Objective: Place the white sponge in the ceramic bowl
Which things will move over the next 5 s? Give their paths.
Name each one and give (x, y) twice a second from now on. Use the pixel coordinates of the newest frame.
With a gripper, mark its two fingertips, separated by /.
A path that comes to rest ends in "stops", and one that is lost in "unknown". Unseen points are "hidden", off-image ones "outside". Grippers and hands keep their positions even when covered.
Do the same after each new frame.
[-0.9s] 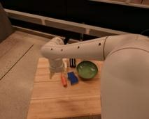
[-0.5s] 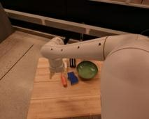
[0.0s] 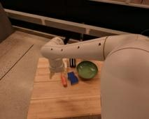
robot's right gripper: (51, 78)/(66, 76) (53, 76)/(67, 74) (59, 71)/(72, 69) (60, 72)/(73, 70) (63, 76)/(76, 74) (66, 79)/(79, 78) (68, 81)/(80, 80) (67, 80)/(79, 79) (65, 79)/(77, 78) (67, 80)/(78, 78) (68, 81)/(79, 79)

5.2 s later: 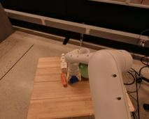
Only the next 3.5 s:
blue sponge: (73, 78) (73, 78) (71, 75) (71, 69) (77, 69) (84, 69) (88, 70) (88, 70)
robot's right gripper: (68, 81)/(79, 79) (71, 81)/(75, 80) (69, 77)/(70, 77) (71, 70)/(72, 69) (82, 68)/(83, 68) (88, 71)/(89, 71) (85, 72)/(91, 72) (81, 72)/(95, 71)

